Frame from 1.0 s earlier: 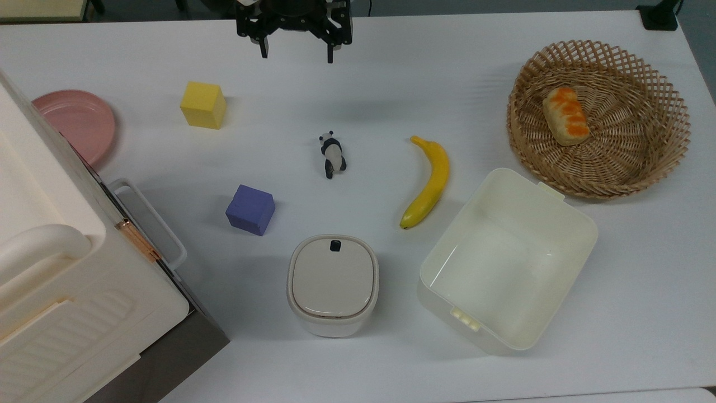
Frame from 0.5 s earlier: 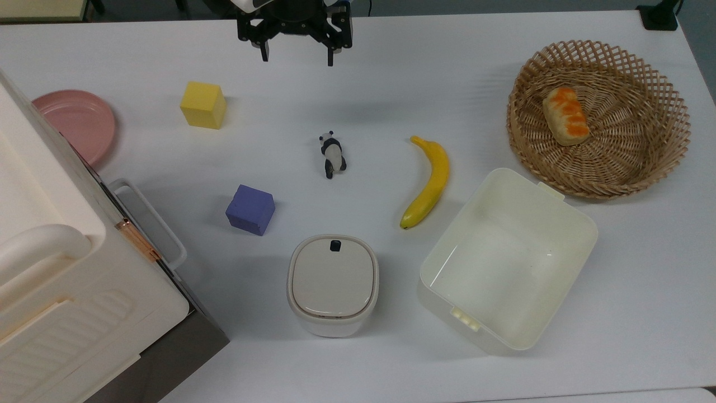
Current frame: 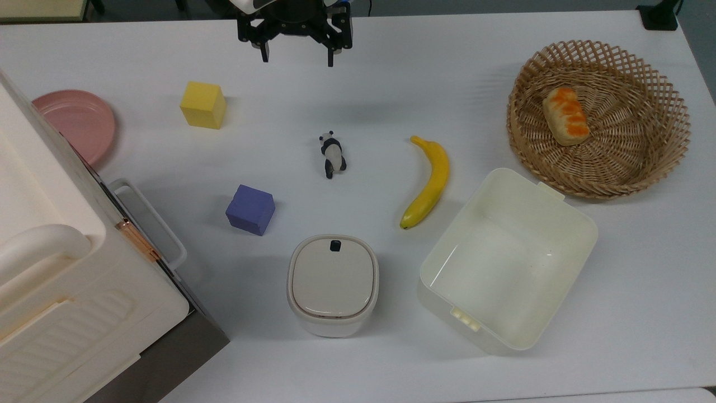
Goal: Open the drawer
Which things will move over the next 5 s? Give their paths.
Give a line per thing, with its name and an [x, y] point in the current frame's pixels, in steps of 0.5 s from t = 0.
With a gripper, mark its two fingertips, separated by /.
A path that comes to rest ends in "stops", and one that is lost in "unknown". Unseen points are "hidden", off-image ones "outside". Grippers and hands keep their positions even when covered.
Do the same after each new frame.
wooden drawer with white handle: [92, 261] [92, 261] [92, 261] [92, 261] [92, 261] [92, 261] [92, 261] [92, 261] [101, 255] [118, 244] [148, 224]
gripper: [270, 59]/[329, 63] [269, 64]/[328, 63] [256, 69]/[315, 63] [216, 119]/[277, 112] [181, 188]/[239, 178] [140, 214]/[201, 208] [137, 229]/[193, 221] [142, 233]/[188, 226] [164, 240]/[183, 236] [187, 237]/[198, 235] [225, 207]/[235, 204]

